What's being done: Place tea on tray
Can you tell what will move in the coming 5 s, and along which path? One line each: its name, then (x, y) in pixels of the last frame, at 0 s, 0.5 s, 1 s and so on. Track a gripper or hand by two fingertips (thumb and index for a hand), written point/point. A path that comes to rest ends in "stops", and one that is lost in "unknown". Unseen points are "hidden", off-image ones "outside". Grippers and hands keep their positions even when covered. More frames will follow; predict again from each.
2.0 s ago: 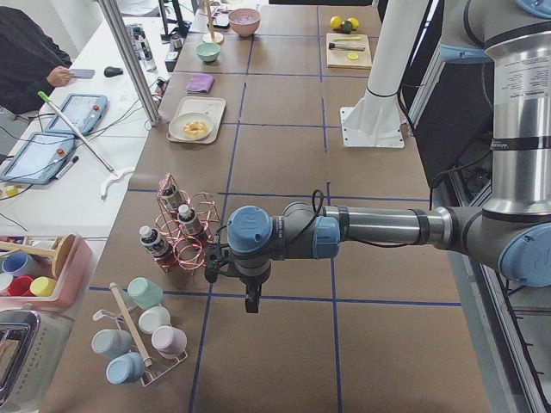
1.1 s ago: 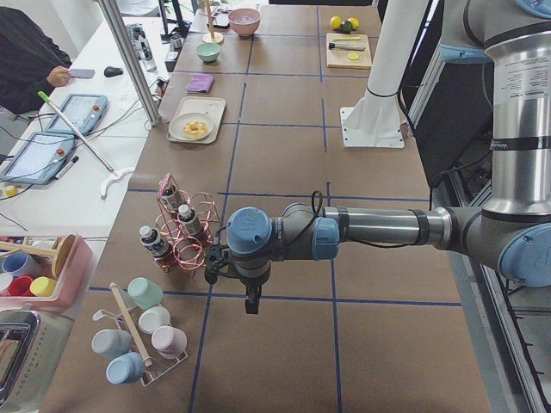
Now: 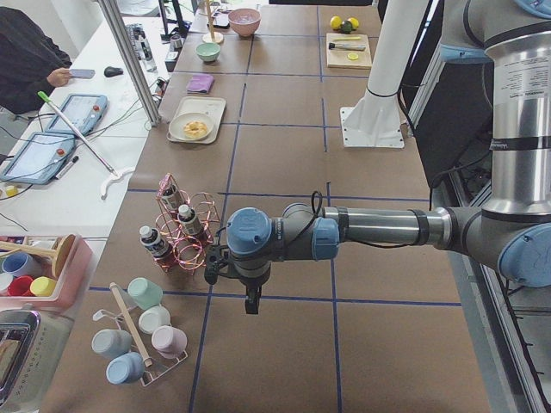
robot's left gripper: (255, 306)/(258, 273) (254, 305)/(258, 273) (246, 296)/(252, 263) (228, 251)/(238, 223) (214, 226)/(222, 200) (197, 214)/(203, 190) (181, 217)/(189, 194) (181, 218)/(188, 197) (181, 218)/(187, 199) stops

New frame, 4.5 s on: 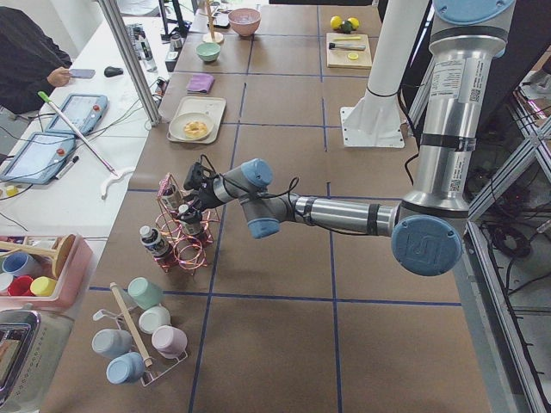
tea bottle with white cap: (191, 223) (191, 220) (190, 217) (189, 215) (197, 204) (206, 192) (215, 180) (232, 154) (249, 128) (258, 113) (259, 108)
robot's left gripper: (179, 219)/(185, 201) (179, 216)/(185, 202) (180, 213)/(183, 205) (176, 204)/(180, 195) (173, 200)/(176, 191) (183, 187)/(186, 178) (200, 164)/(203, 155) (216, 142)/(218, 134) (242, 107)/(242, 101) (252, 95)/(253, 89) (252, 90)/(253, 84)

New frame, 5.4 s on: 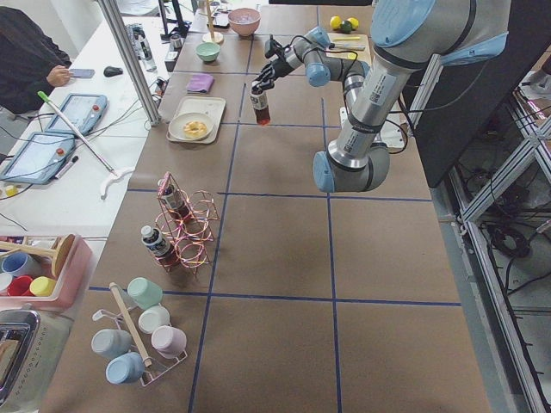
robot's left gripper: (253, 91)/(254, 86) (255, 92)/(256, 87) (256, 94)/(256, 85) (258, 92)/(259, 77) (258, 80)/(260, 63) (246, 99)/(249, 81) (251, 141)/(254, 122) (255, 184)/(260, 166) (257, 210)/(264, 190) (256, 222)/(264, 201) (258, 224)/(265, 203)
robot's right gripper: outside outside outside outside outside outside outside (258, 1)/outside (259, 24)/(262, 18) (270, 49)/(271, 39) (260, 74)/(263, 63)

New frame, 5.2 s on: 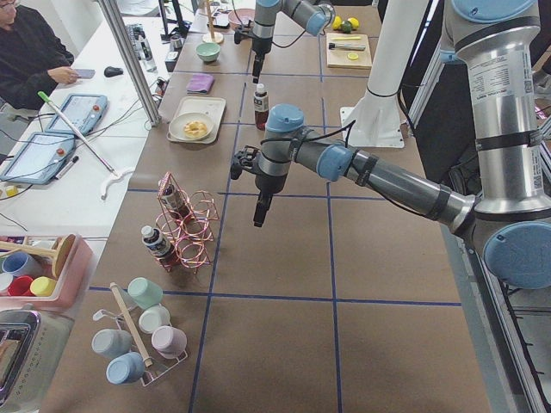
tea bottle with white cap: (261, 108) (261, 108) (261, 108) (261, 108) (261, 108) (259, 106) (254, 101) (250, 96) (237, 93) (220, 90) (203, 87)
hand on the right: (73, 71)/(79, 77) (84, 68)/(91, 70) (96, 65)/(103, 64) (105, 62)/(112, 60) (104, 60)/(110, 62) stops
robot's right gripper: (255, 83)/(258, 71) (257, 89)/(260, 77) (258, 91)/(261, 80) (258, 93)/(260, 83) (259, 93)/(260, 85) (259, 93)/(260, 86) (259, 92)/(260, 87) (255, 83)/(256, 79) (236, 71)/(237, 66) (206, 68)/(207, 63) (193, 66)/(195, 62)

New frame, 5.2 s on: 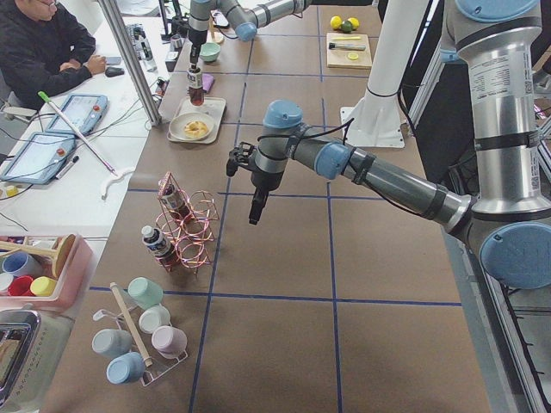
hand on the right: (101, 59)/(107, 63) (101, 59)/(107, 63) (101, 59)/(107, 63) (101, 59)/(107, 63) (102, 59)/(108, 63) (102, 59)/(108, 63) (102, 58)/(109, 62) (102, 58)/(109, 62) (103, 59)/(110, 63) (106, 60)/(115, 63) (108, 61)/(119, 63)
robot's left gripper: (253, 224)/(260, 202) (253, 224)/(260, 203) (252, 224)/(259, 203) (252, 225)/(259, 203) (252, 226)/(259, 204) (257, 244)/(263, 220) (262, 296)/(267, 265) (266, 304)/(269, 273) stops
robot's right gripper: (192, 68)/(194, 64) (194, 71)/(195, 66) (195, 73)/(197, 67) (194, 73)/(197, 62) (205, 59)/(208, 48) (239, 34)/(238, 25) (258, 8)/(254, 0) outside outside outside outside

